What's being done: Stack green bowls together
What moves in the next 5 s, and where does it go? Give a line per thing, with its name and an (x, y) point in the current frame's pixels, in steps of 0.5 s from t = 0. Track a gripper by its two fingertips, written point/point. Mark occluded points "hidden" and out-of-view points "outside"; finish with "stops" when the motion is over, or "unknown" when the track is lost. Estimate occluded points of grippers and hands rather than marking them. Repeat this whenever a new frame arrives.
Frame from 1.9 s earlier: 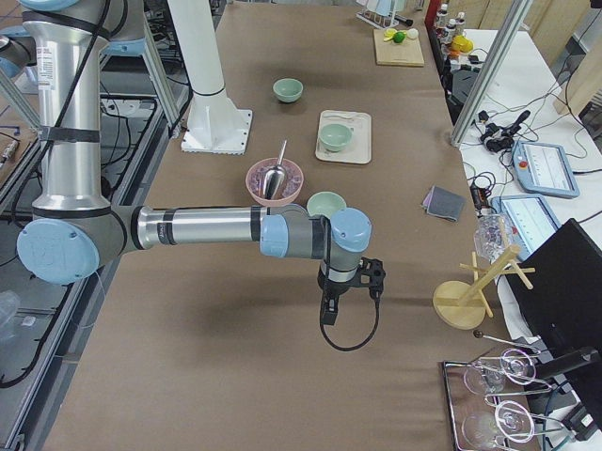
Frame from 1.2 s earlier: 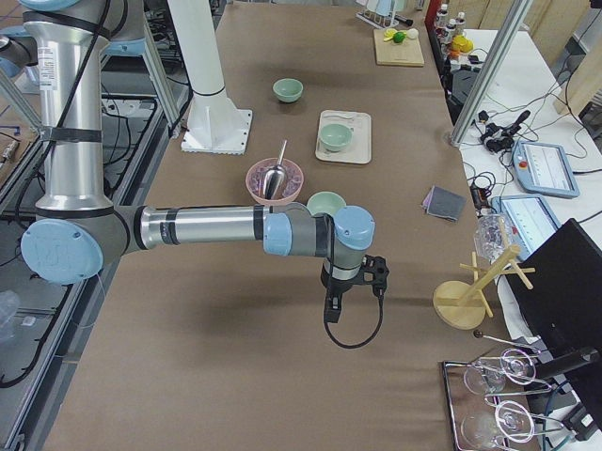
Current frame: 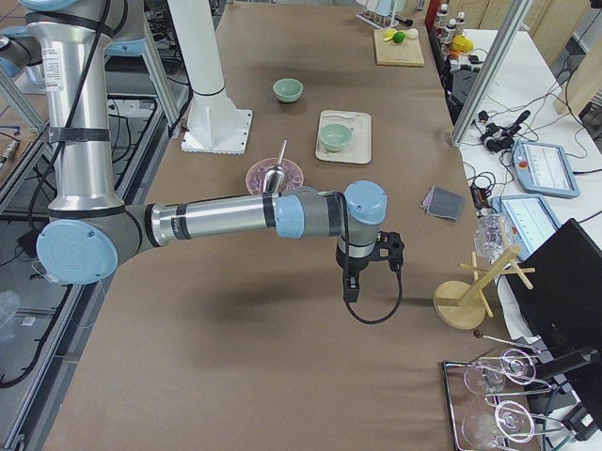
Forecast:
robot's left gripper: outside outside outside outside outside outside outside (360, 1)/(356, 9) (362, 19)/(357, 27) (351, 38)/(351, 42) (332, 62)/(332, 65)
robot's right gripper: (347, 267)/(348, 298) (347, 267)/(348, 298) (346, 267)/(347, 299) (347, 267)/(348, 298) (347, 266)/(348, 298) (347, 265)/(348, 296) (353, 256)/(356, 287) (364, 238)/(371, 267) (371, 229)/(379, 256) (372, 219)/(380, 245) (368, 213)/(375, 238)

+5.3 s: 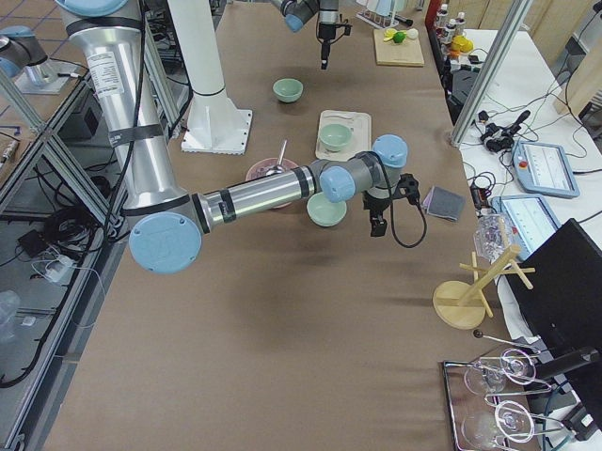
green bowl: (288, 90) (288, 90) (288, 90) (288, 90) (290, 88) (292, 86) (299, 82) (310, 79) (317, 78) (320, 78) (323, 81)
robot's left gripper: (323, 68)/(322, 72) (310, 80)/(307, 86) (303, 78)/(299, 84) (296, 81)/(292, 86) (293, 84)/(291, 87) (294, 83)/(293, 83) (299, 74)/(299, 74) (309, 72)/(309, 72) (316, 73)/(316, 73) stops
robot's right gripper: (367, 210)/(374, 235) (362, 206)/(370, 230) (363, 202)/(371, 226) (365, 200)/(373, 224) (365, 201)/(374, 224) (365, 201)/(374, 225) (361, 204)/(371, 226) (344, 212)/(355, 235) (333, 210)/(343, 232) (327, 211)/(336, 230) (328, 223)/(329, 225)

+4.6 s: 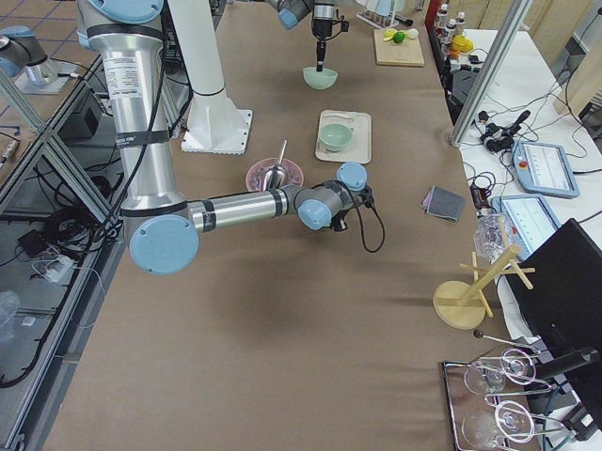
green bowl: (321, 78) (324, 82) (327, 87) (330, 99) (332, 110) (334, 120) (335, 121) (336, 121) (338, 125) (337, 129) (336, 134)
green bowl: hidden hidden (331, 196) (340, 190) (349, 185) (357, 179) stops
robot's left gripper: (318, 73)/(318, 73) (322, 77)/(322, 78) (325, 81)/(325, 82) (328, 88)/(328, 88) (333, 107)/(333, 107) (330, 115)/(331, 115) (331, 117)/(331, 117) (333, 118)/(333, 118) stops
robot's right gripper: (327, 215)/(334, 229) (328, 223)/(329, 224) (338, 217)/(338, 218) (356, 213)/(357, 214) (363, 203)/(364, 204) stops

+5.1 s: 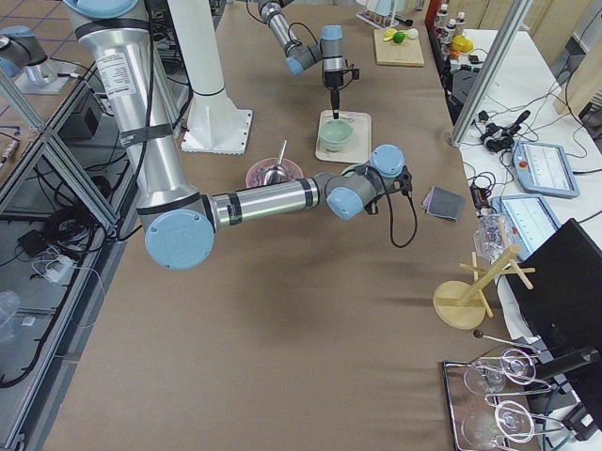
green bowl: (357, 179) (355, 150) (353, 121) (346, 110) (340, 112) hidden hidden hidden (336, 131) stops
robot's left gripper: (335, 118)/(336, 120) (343, 105)/(345, 107) (356, 81)/(360, 82) (359, 74)/(364, 75) (360, 74)/(365, 75) (360, 74)/(365, 75) (360, 74)/(365, 75) (360, 74)/(366, 75) (371, 57)/(377, 58) (387, 17)/(392, 23) outside/(378, 0)
robot's right gripper: (364, 202)/(364, 203) (372, 179)/(372, 180) (362, 138)/(362, 139) (346, 127)/(346, 128) (341, 132)/(341, 133) (339, 135)/(339, 136) (338, 136)/(338, 138) (340, 127)/(339, 147) (357, 126)/(354, 149) (381, 152)/(378, 176) (378, 231)/(385, 255)

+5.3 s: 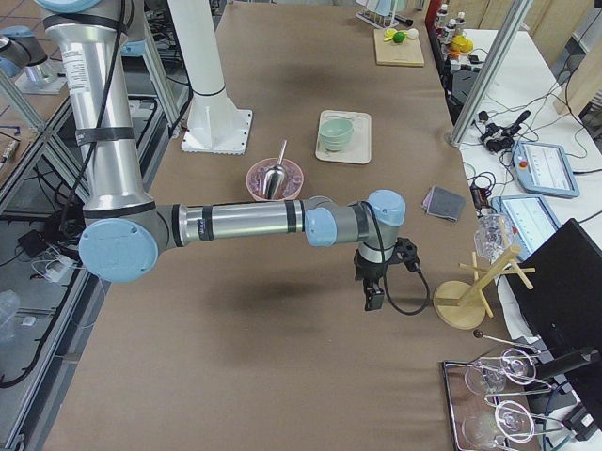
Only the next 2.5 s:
robot's left gripper: outside outside/(351, 3) stops
robot's right gripper: (360, 279)/(370, 306) (345, 291)/(349, 324) (349, 276)/(351, 309) (349, 271)/(350, 304) stops

